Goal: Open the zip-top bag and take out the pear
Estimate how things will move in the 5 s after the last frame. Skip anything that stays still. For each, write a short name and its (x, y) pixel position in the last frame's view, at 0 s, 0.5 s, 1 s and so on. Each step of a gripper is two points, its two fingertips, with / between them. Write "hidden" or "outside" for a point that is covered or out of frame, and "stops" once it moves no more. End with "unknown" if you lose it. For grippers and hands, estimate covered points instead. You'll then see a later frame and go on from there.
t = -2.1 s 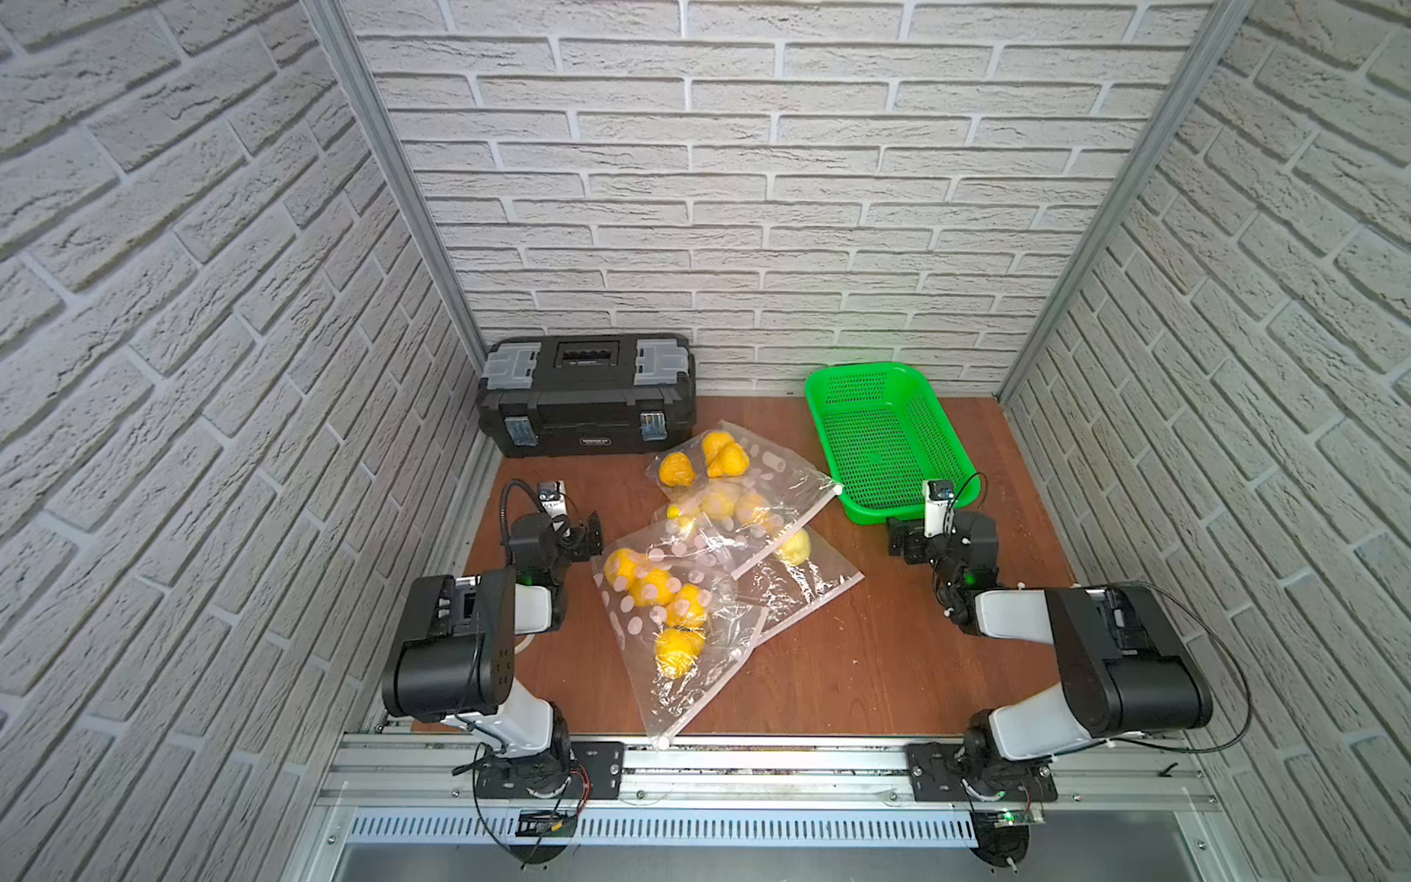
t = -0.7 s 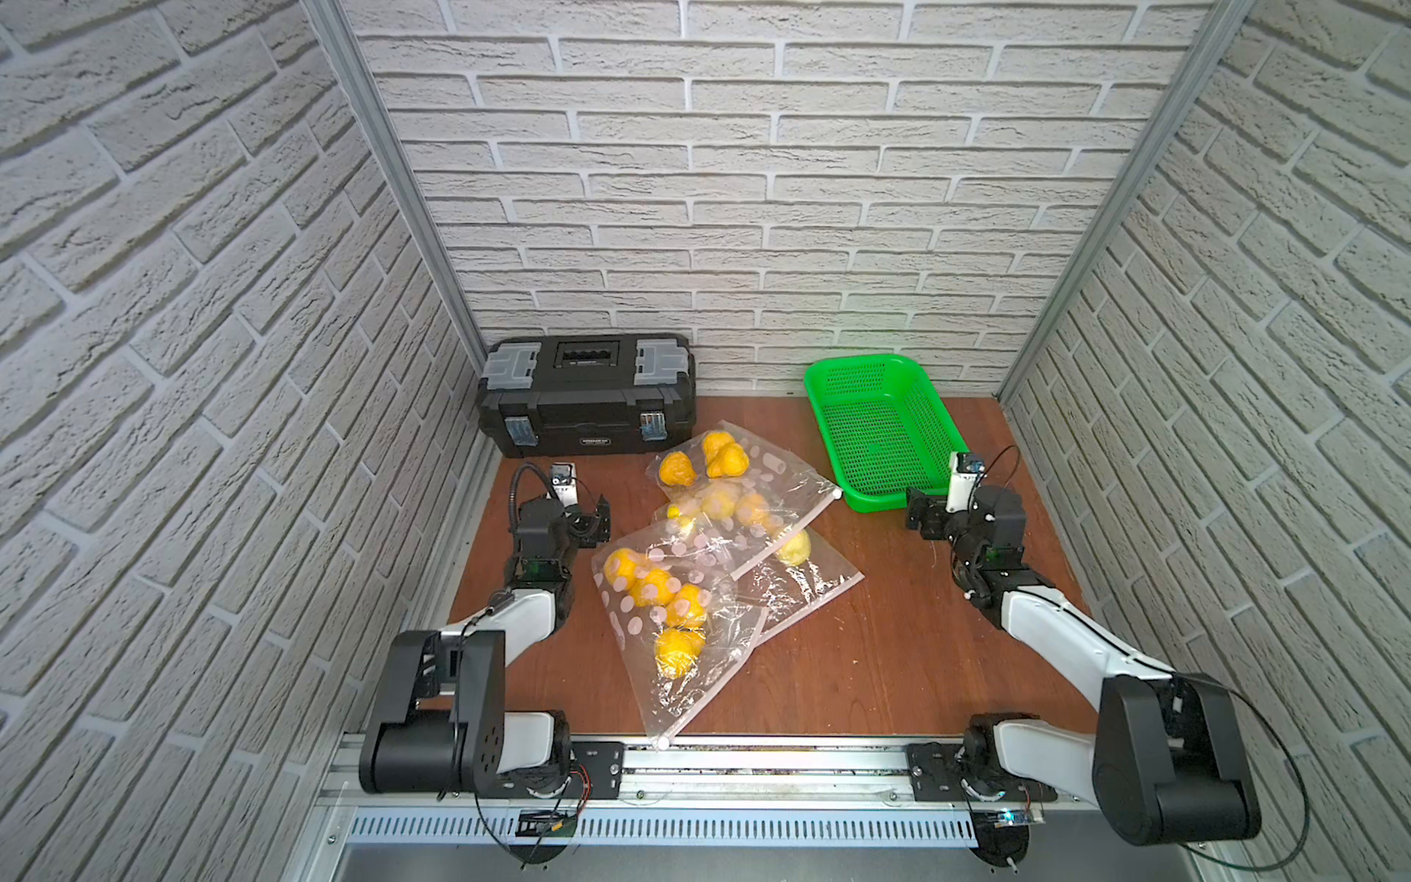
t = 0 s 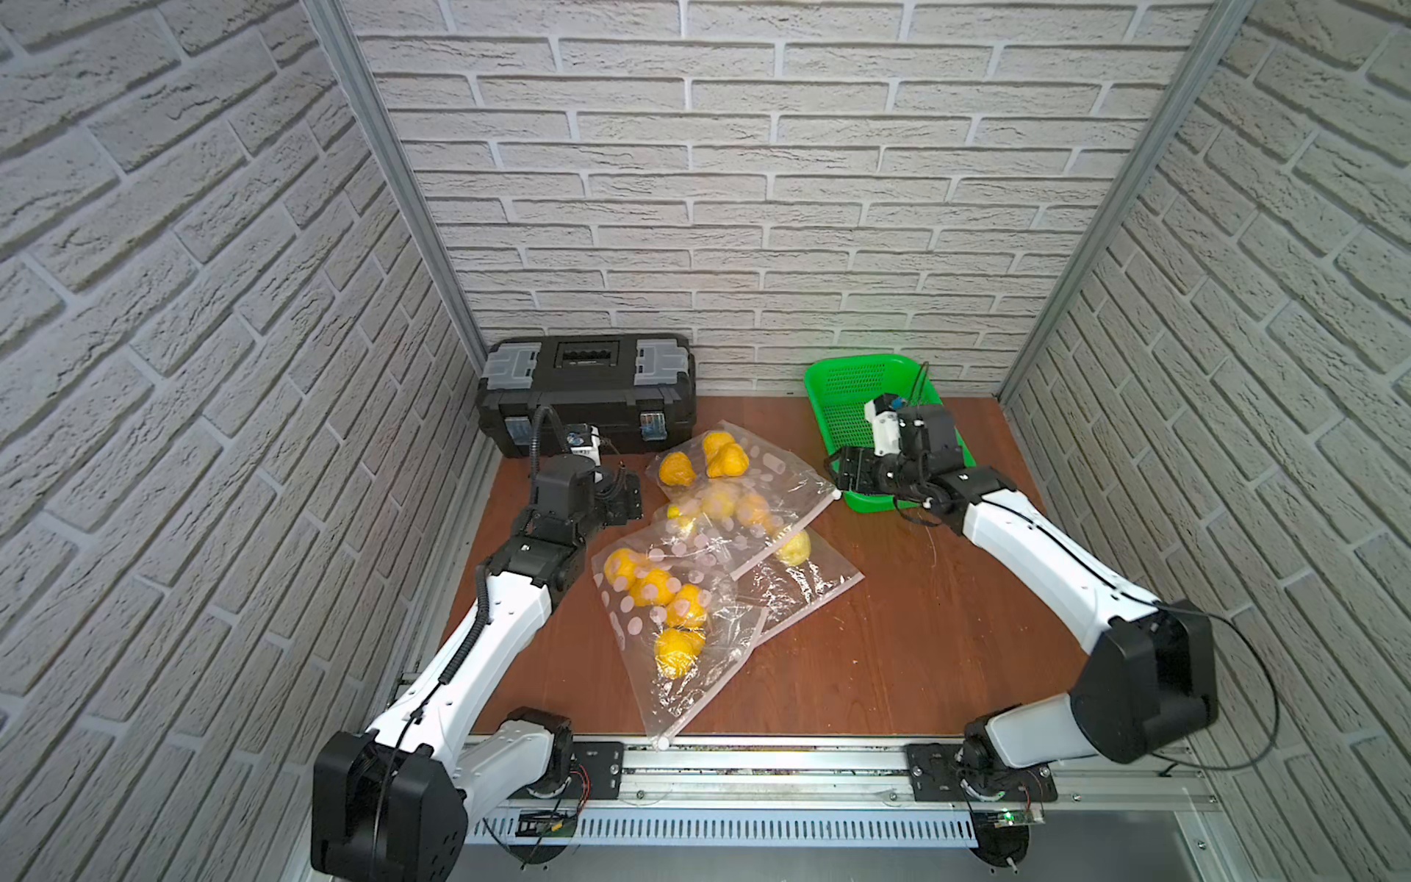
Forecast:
green plastic basket: (886, 430) (886, 430) (891, 430) (914, 428) (935, 430) (935, 430) (935, 430) (931, 430) (912, 428) stops
robot's left gripper: (580, 479)/(635, 476) (607, 473)/(659, 467) (620, 478)/(671, 474) (646, 471)/(695, 469) (642, 474)/(692, 473) (638, 478)/(688, 476) (631, 488)/(683, 486) (629, 489)/(680, 486) (630, 490)/(681, 486) (638, 493)/(687, 490) (669, 489)/(716, 497)
robot's right gripper: (824, 463)/(860, 466) (757, 443)/(787, 448) (797, 471)/(828, 479) (872, 484)/(906, 495) (888, 471)/(920, 498) (882, 450)/(887, 492) (884, 418)/(880, 460) (894, 446)/(892, 471) (913, 472)/(914, 482) (956, 471)/(959, 479) (946, 461)/(959, 489)

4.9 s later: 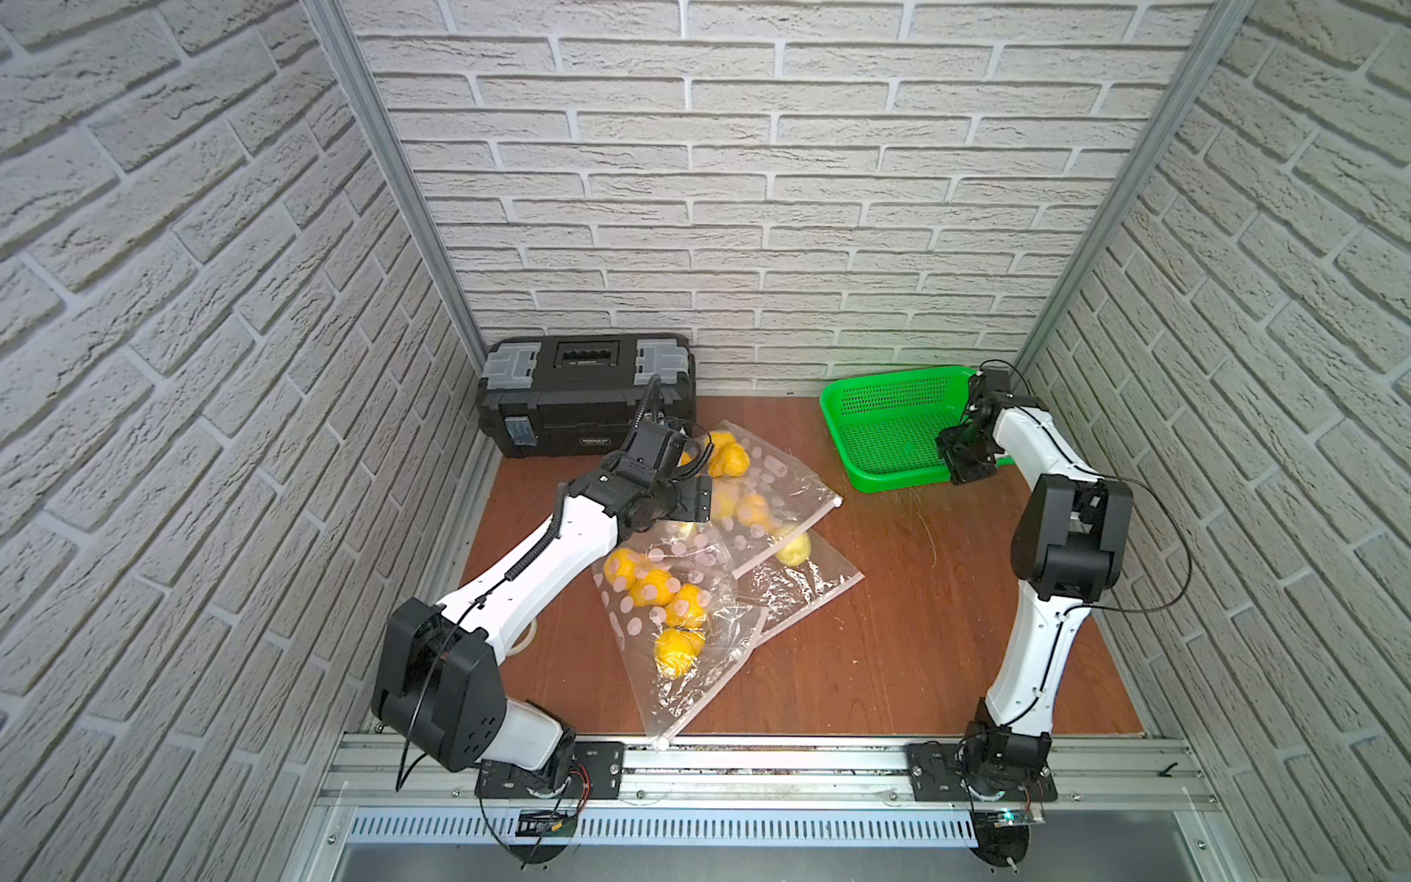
dotted zip-top bag of yellow pears: (739, 490) (739, 490) (739, 490) (739, 490) (727, 470) (715, 451) (655, 438) (646, 443) (661, 452) (692, 512) (752, 514)
dotted zip-top bag of oranges: (675, 620) (675, 620) (675, 620) (675, 620) (675, 620) (675, 620) (679, 615) (703, 591) (745, 531) (732, 476) (739, 476)
zip-top bag of mixed yellow fruit: (767, 558) (767, 558) (767, 558) (767, 558) (767, 558) (767, 558) (765, 548) (767, 529) (787, 481) (798, 459) (802, 452)
yellow pear: (728, 459) hidden (728, 459) (728, 459) (721, 457) (715, 455) (659, 476) (644, 483) (666, 490) (679, 553) (745, 556)
robot's left gripper: (660, 493)/(708, 497) (729, 492)/(766, 519) (746, 511)/(776, 556) (738, 516)/(759, 561) (740, 518)/(740, 518) (695, 454)/(695, 454) (612, 386)/(612, 386) (608, 387)/(608, 387) (621, 418)/(621, 418) (664, 447)/(664, 447) (716, 469)/(716, 469)
robot's right gripper: (945, 458)/(955, 481) (952, 464)/(977, 493) (914, 506)/(945, 527) (896, 517)/(925, 535) (844, 536)/(871, 545) (771, 541)/(794, 540) (620, 650)/(641, 635) (686, 607)/(707, 600) (736, 534)/(757, 531) (724, 467)/(746, 466) (829, 433)/(850, 431)

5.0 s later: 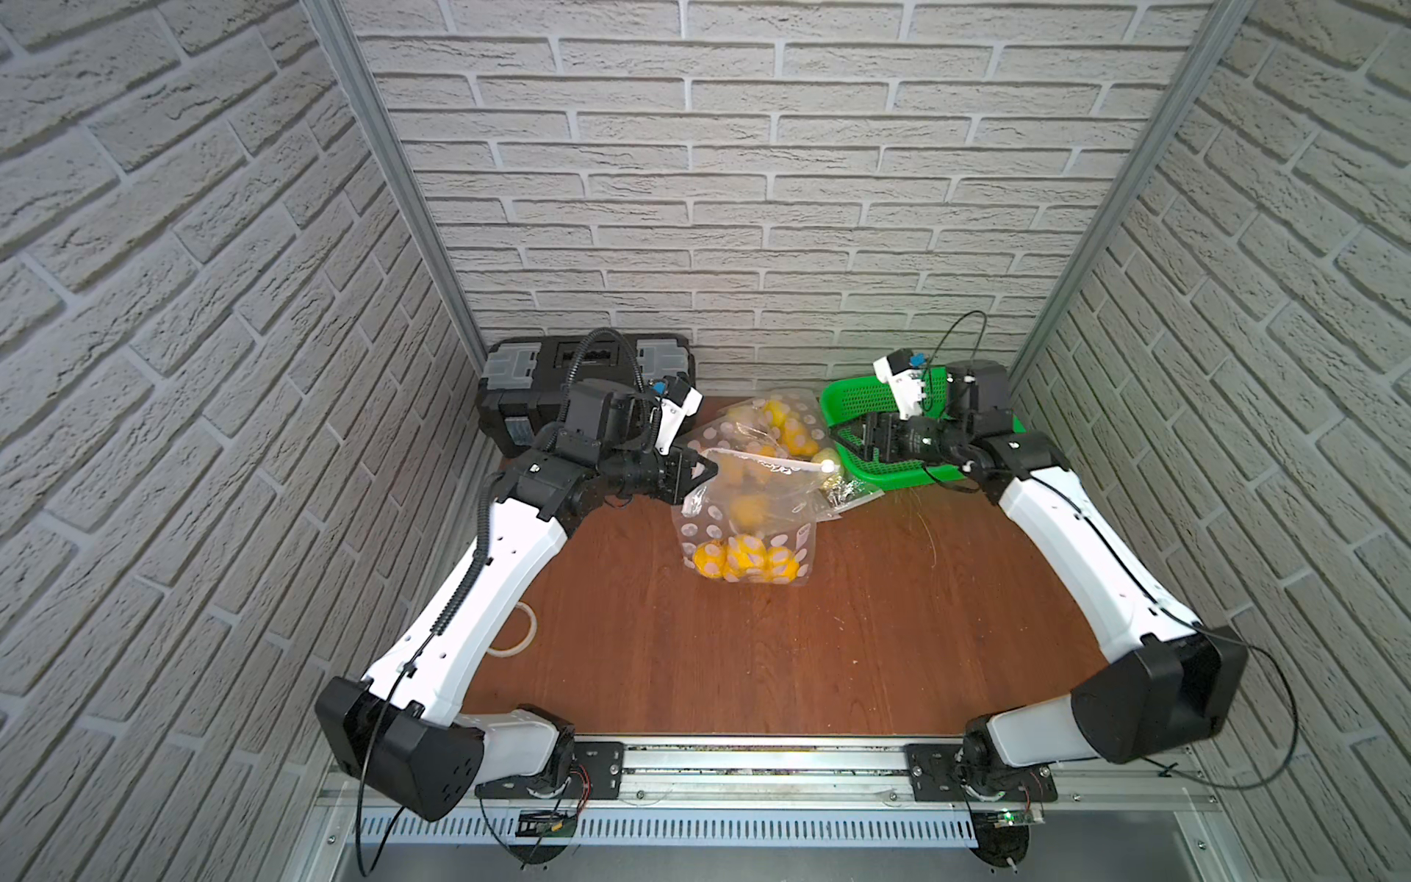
dotted zip-top bag of yellow pears: (752, 514) (745, 518) (739, 523) (739, 523) (740, 532) stops
robot's left gripper: (716, 469)/(716, 469) (722, 476)/(722, 476) (713, 482)/(713, 482) (705, 484)/(705, 484) (743, 443)/(764, 469) (689, 452)/(718, 486) (751, 450)/(768, 494) (775, 483)/(776, 483) (758, 483)/(758, 484) stops
robot's right gripper: (829, 433)/(850, 431) (833, 508)/(843, 484) (786, 496)/(788, 486) (789, 486)/(789, 486) (779, 493)/(779, 493) (793, 502)/(793, 502) (791, 507)/(791, 507) (790, 501)/(791, 496) (781, 492)/(782, 477) (777, 479)/(777, 474) (777, 480)/(777, 479)

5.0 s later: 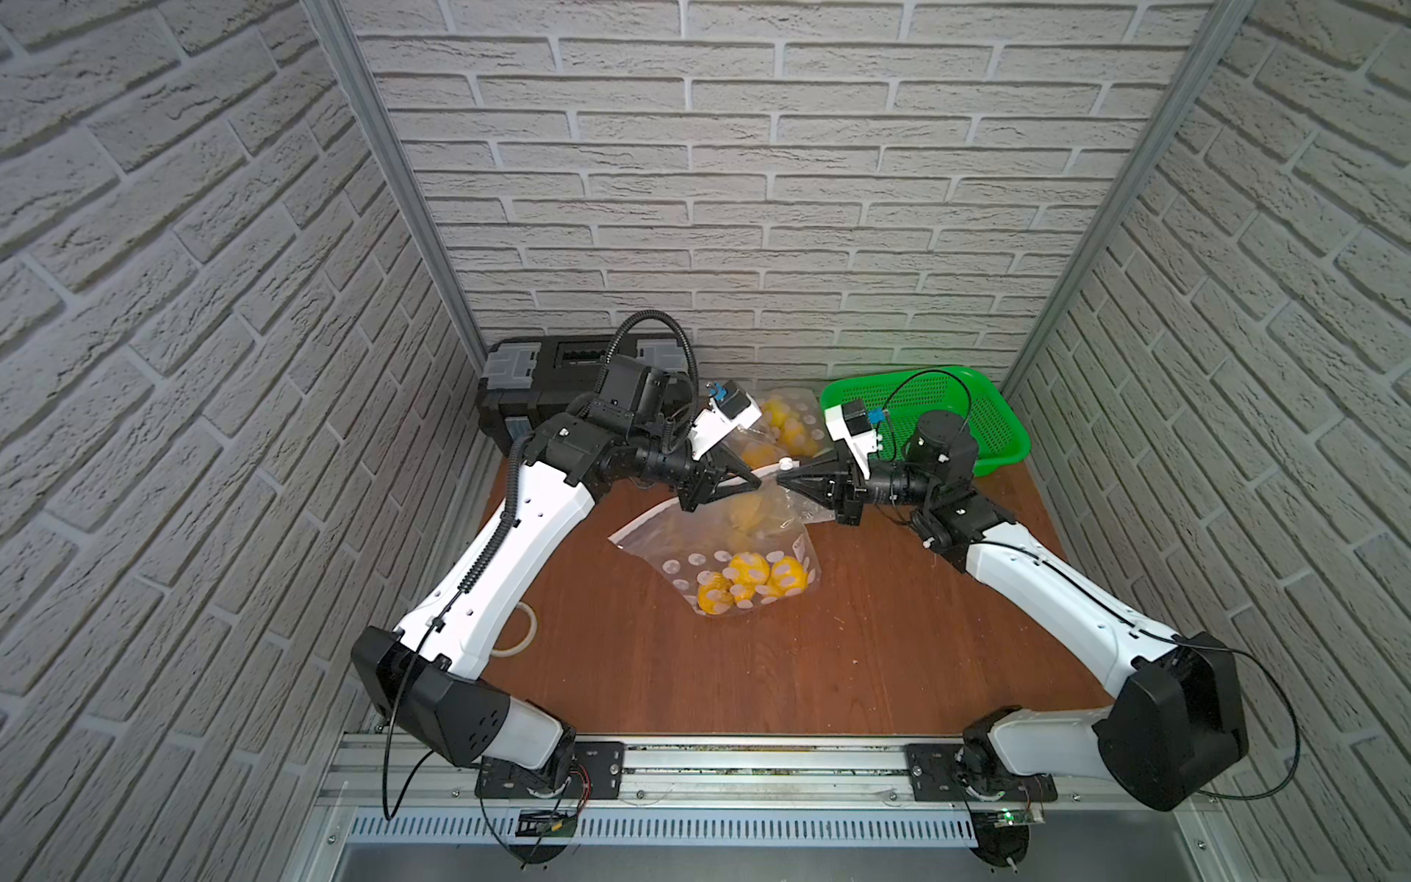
dotted zip-top bag of yellow pears: (734, 540) (732, 542) (730, 545) (745, 538) (780, 534) (772, 542) (764, 552) (762, 564) (765, 574) stops
yellow pear: (747, 571) (748, 574) (750, 578) (763, 576) (789, 576) (784, 582) (782, 589) (789, 602) (793, 615) (783, 604) (785, 606)
robot's left gripper: (756, 478)/(758, 483) (779, 459)/(785, 473) (787, 469)/(788, 473) (750, 472)/(752, 475) (692, 493)/(694, 496) (712, 502)/(714, 504) (716, 452)/(725, 472) (762, 464)/(767, 487) (762, 468)/(767, 494) (779, 485)/(782, 509) (762, 486)/(766, 511)
robot's right gripper: (777, 480)/(777, 479) (775, 488)/(775, 488) (775, 489)/(775, 489) (799, 484)/(799, 484) (862, 471)/(862, 471) (825, 488)/(825, 488) (807, 519)/(807, 519) (817, 526)/(817, 526) stops

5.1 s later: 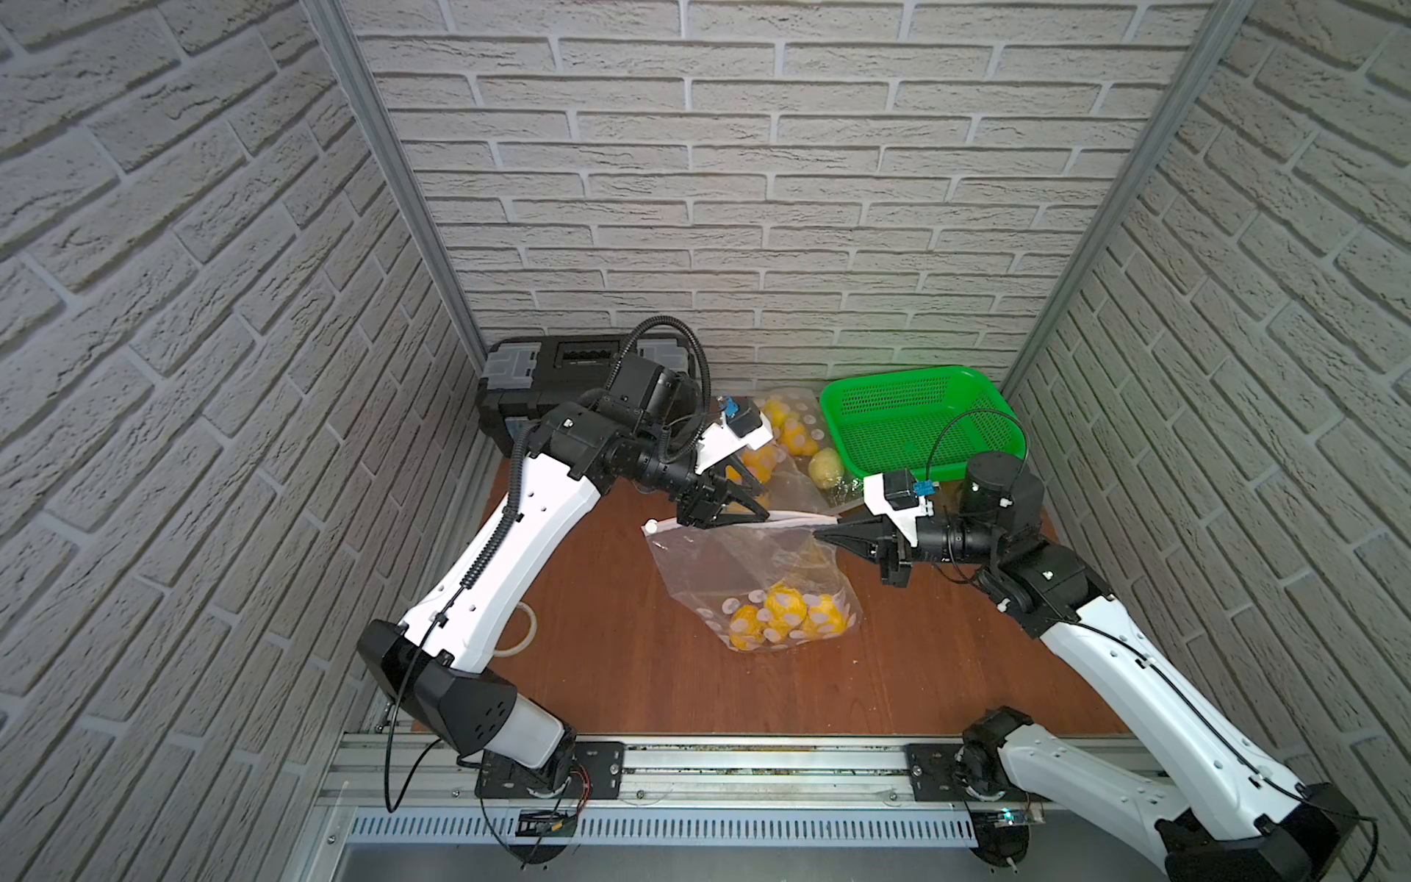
dotted zip-top bag of yellow pears: (756, 578) (755, 576) (729, 562) (642, 535) (634, 548) (674, 574) (700, 582) (711, 582) stops
yellow pear: (785, 606) (782, 603) (761, 596) (633, 559) hidden hidden (635, 534) hidden hidden hidden (661, 542)
robot's left gripper: (762, 492)/(765, 515) (766, 500)/(768, 517) (746, 519)/(746, 519) (635, 474)/(635, 474) (694, 531)/(694, 531) (763, 546)/(763, 546) (779, 549)/(779, 549) (765, 537)/(765, 537) (770, 542)/(770, 542) (787, 539)/(787, 539) (801, 541)/(801, 541)
robot's right gripper: (815, 533)/(815, 533) (815, 530)/(815, 530) (812, 518)/(814, 509) (798, 500)/(811, 476) (786, 500)/(799, 488) (785, 568)/(807, 577) (780, 569)/(783, 572) (813, 596)/(813, 596) (825, 596)/(842, 602) (799, 571)/(807, 576) (760, 585)/(765, 590)

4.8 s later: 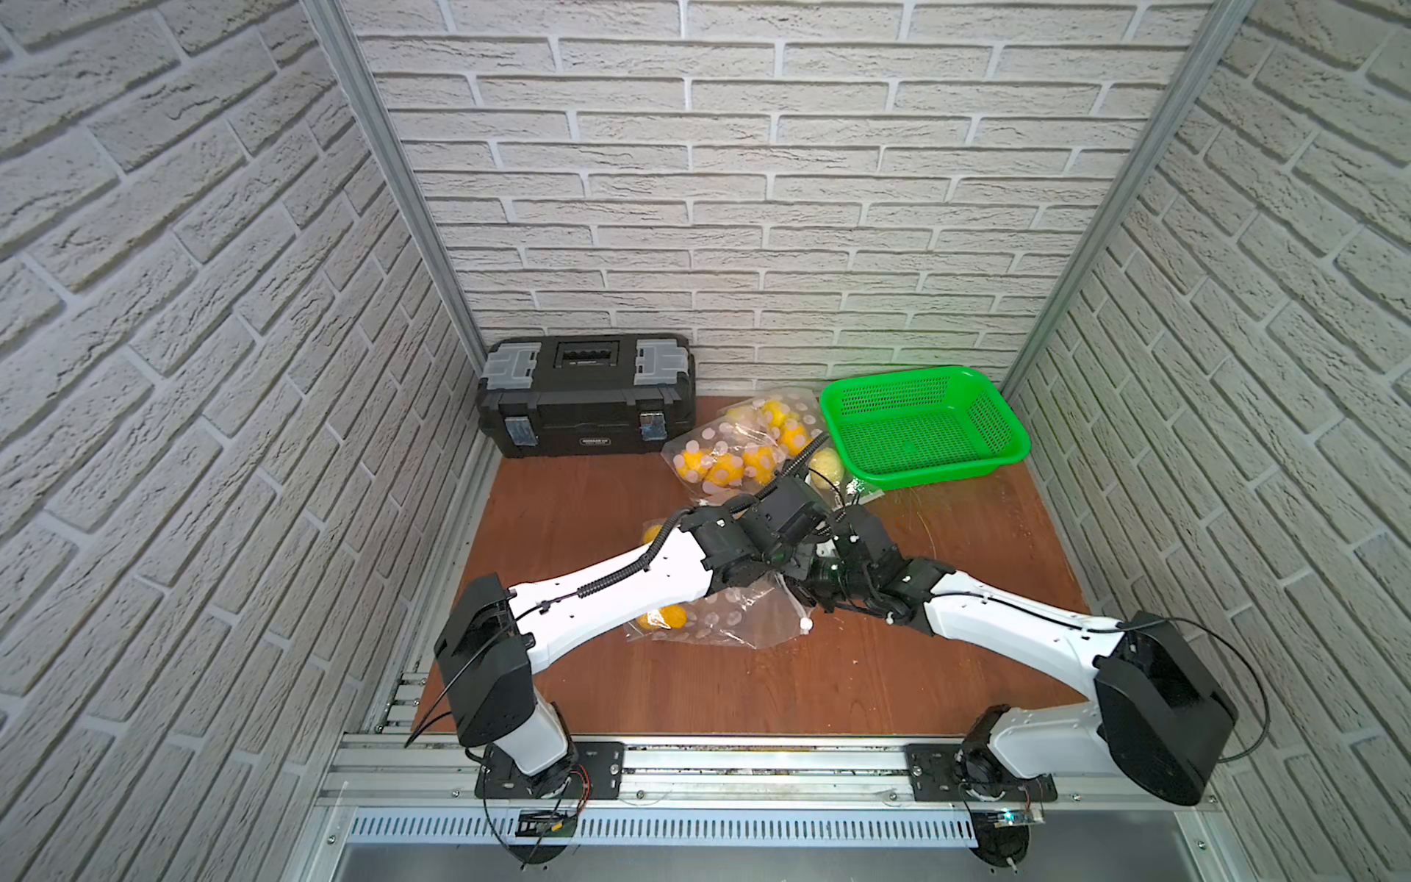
yellow pear: (661, 542) hidden hidden (693, 575) (710, 570) (721, 564) (719, 569) (719, 571) (723, 575) (729, 582) (733, 585)
robot's left gripper: (795, 540)/(795, 540) (816, 537)/(820, 539) (713, 502)/(729, 503) (669, 560)/(669, 560) (695, 572)/(695, 572) (699, 579)/(699, 579) (702, 541)/(702, 541) (707, 546)/(707, 546) (711, 550)/(711, 550) (721, 551)/(721, 551) (727, 551)/(727, 551)
robot's right gripper: (763, 576)/(768, 580) (749, 577)/(756, 585) (754, 582)/(764, 590) (752, 589)/(763, 595) (742, 574)/(748, 582) (755, 581)/(762, 588) (760, 578)/(765, 582) (730, 562)/(733, 567) (731, 558)/(745, 570) (720, 560)/(742, 577) (721, 564)/(741, 580)

